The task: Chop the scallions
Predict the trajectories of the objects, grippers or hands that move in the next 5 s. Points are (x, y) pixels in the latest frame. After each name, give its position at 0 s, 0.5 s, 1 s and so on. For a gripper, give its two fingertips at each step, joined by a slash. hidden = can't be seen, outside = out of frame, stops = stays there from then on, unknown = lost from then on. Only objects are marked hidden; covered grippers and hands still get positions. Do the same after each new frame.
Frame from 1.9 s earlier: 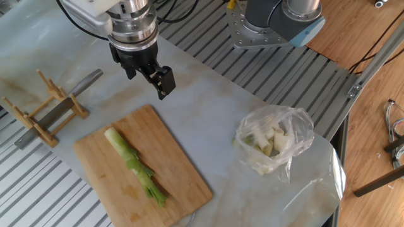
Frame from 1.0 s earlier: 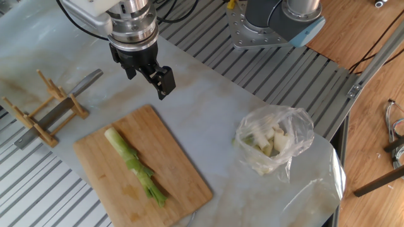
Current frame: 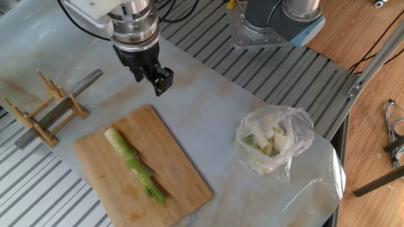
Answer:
gripper: (152, 85)/(152, 85) (155, 80)/(155, 80) (152, 74)/(151, 74) (154, 76)/(154, 76) (156, 79)/(155, 79) (149, 80)/(148, 79) (129, 86)/(128, 85) (105, 99)/(104, 98) (98, 103)/(97, 103) (73, 120)/(73, 119) (44, 117)/(39, 114)

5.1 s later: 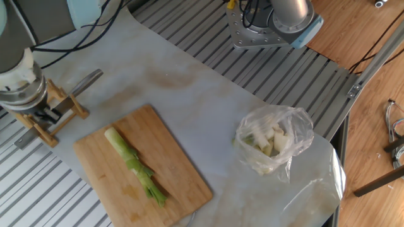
gripper: (48, 119)/(36, 111) (55, 111)/(39, 101) (59, 109)/(45, 101) (59, 115)/(49, 107) (60, 116)/(51, 109) stops

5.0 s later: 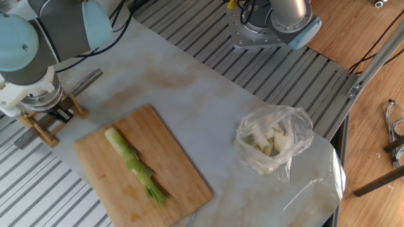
steel cleaver: (57, 110) (56, 110) (54, 113) (48, 111) (42, 105) (41, 101) (56, 110) (76, 123) (96, 136) (97, 138) (98, 140)
gripper: (59, 115)/(52, 110) (56, 113)/(54, 112) (55, 116)/(54, 115) (52, 112)/(51, 112) (47, 104)/(46, 103) (45, 96)/(45, 96) (55, 104)/(55, 104) (82, 125)/(82, 124) (99, 134)/(98, 134) (104, 143)/(104, 142) (103, 146)/(103, 146)

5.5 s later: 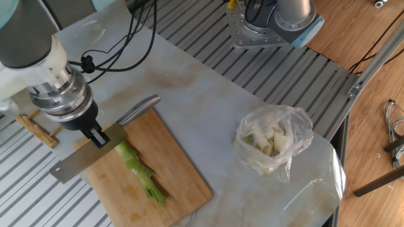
steel cleaver: (100, 142) (100, 141) (101, 141) (101, 140) (104, 143) (106, 143) stops

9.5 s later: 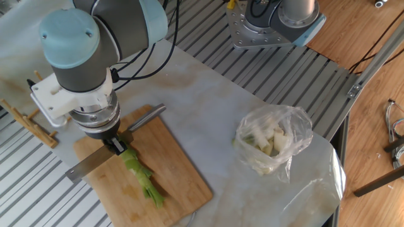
steel cleaver: (112, 146) (112, 146) (112, 146) (112, 146) (111, 146) (111, 146) (112, 146) (112, 146) (112, 147) (108, 149) (106, 151)
green scallion stalk: (134, 167) (134, 167) (134, 167) (134, 167) (134, 167) (134, 167) (134, 167) (134, 168) (134, 169) (131, 173) (130, 174)

